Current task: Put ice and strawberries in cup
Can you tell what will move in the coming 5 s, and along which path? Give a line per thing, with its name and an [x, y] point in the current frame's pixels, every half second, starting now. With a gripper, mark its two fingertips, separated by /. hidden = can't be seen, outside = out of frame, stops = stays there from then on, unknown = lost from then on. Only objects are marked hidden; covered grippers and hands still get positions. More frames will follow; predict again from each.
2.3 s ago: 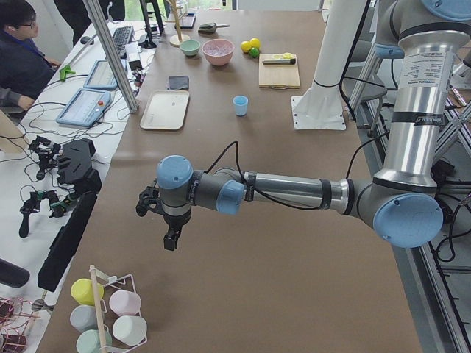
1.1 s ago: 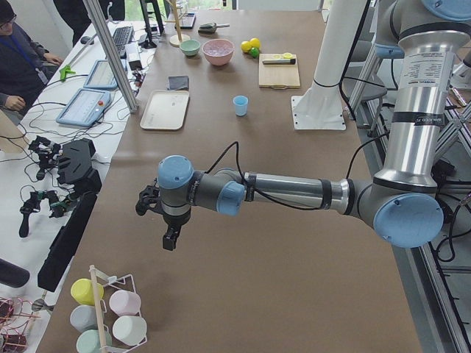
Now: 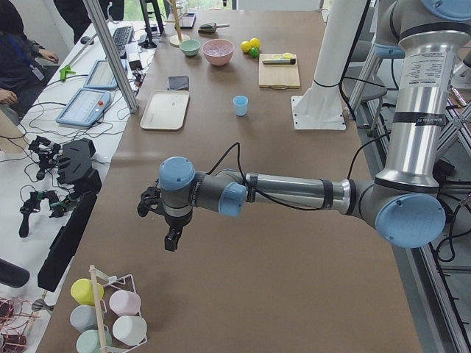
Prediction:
robot's right gripper: [226, 8]/[227, 2] [224, 9]/[224, 4] [214, 19]/[213, 13] [214, 35]/[213, 29] [213, 48]/[213, 42] [215, 53]/[214, 46] [215, 54]/[215, 49] [215, 55]/[214, 50] [215, 56]/[214, 50] [216, 56]/[215, 51] [216, 56]/[216, 54]

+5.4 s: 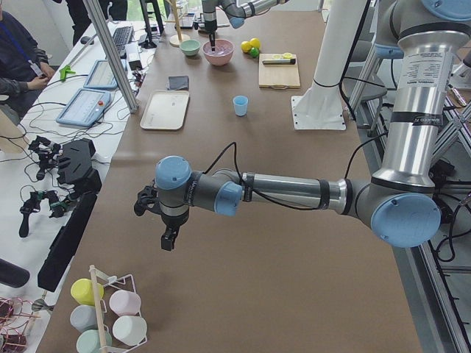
clear ice cube: [213, 50] [215, 51] [226, 71] [236, 92] hidden hidden hidden hidden hidden hidden hidden
robot's right gripper: [214, 53]/[214, 51] [212, 42]/[211, 41] [217, 66]/[217, 65] [236, 94]/[236, 92] [240, 98]/[240, 97] [236, 90]/[237, 85] [221, 45]/[221, 40] [224, 40]/[218, 34] [220, 49]/[215, 42] [223, 54]/[217, 48] [224, 56]/[219, 50]

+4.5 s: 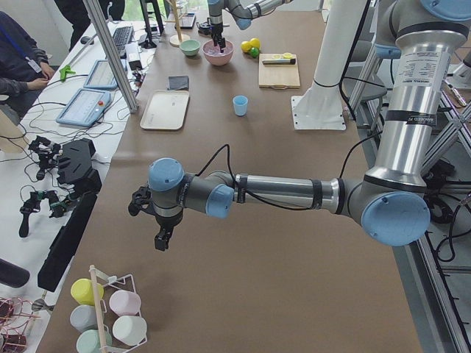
clear ice cube: [223, 53] [223, 53] [222, 51] [222, 49] [218, 45] [217, 45] [232, 79] [242, 95] hidden hidden hidden
robot's right gripper: [223, 54]/[217, 48] [224, 56]/[219, 50] [225, 57]/[221, 53] [224, 55]/[222, 53] [219, 42]/[217, 40] [216, 46]/[215, 44] [232, 83]/[232, 81] [243, 97]/[243, 95] [240, 97]/[240, 94] [235, 92]/[235, 85] [221, 59]/[218, 53]

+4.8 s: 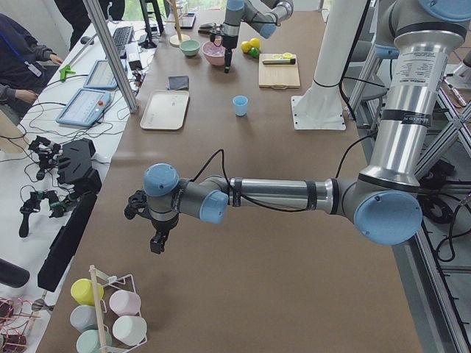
robot's left gripper: [161, 250]/[173, 226] [160, 248]/[172, 225] [158, 247]/[170, 224] [158, 247]/[170, 223] [155, 243]/[168, 220] [150, 238]/[164, 215] stops
robot's right gripper: [226, 73]/[226, 67] [217, 45]/[212, 39] [214, 44]/[211, 37] [211, 45]/[216, 37] [211, 52]/[220, 45] [214, 55]/[222, 49] stops

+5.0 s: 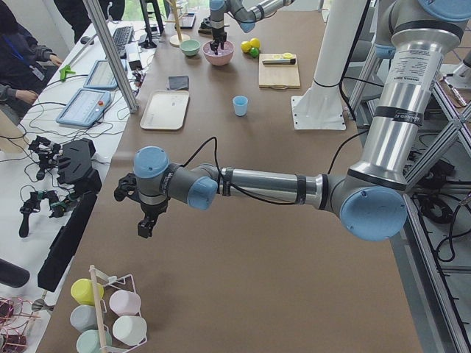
clear ice cube: [219, 54] [219, 54] [219, 54] [219, 52] [219, 42] [223, 45] [231, 63] [240, 81] hidden hidden hidden
robot's right gripper: [217, 56]/[223, 51] [218, 57]/[224, 52] [219, 58]/[224, 53] [220, 57]/[223, 54] [219, 50]/[222, 47] [217, 35]/[219, 32] [221, 60]/[222, 58] [240, 87]/[241, 85] [242, 92]/[243, 90] [238, 97]/[239, 94] [235, 91]/[237, 86]

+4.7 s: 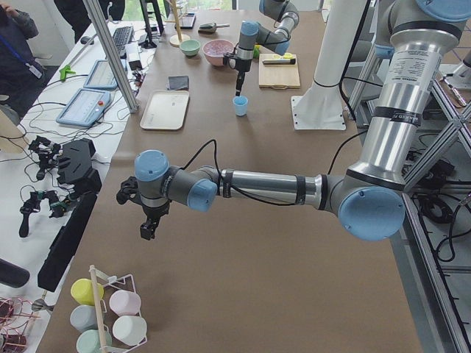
robot's left gripper: [152, 236]/[165, 214] [150, 225]/[163, 204] [174, 198]/[183, 179] [214, 186]/[220, 168] [230, 184]/[236, 168] [235, 188]/[241, 173] [234, 188]/[239, 176] [233, 183]/[235, 177] [218, 153]/[220, 147] [220, 100]/[221, 94] [234, 92]/[235, 86]
robot's right gripper: [237, 97]/[239, 93] [232, 84]/[234, 79] [217, 55]/[220, 52] [213, 43]/[215, 40] stops

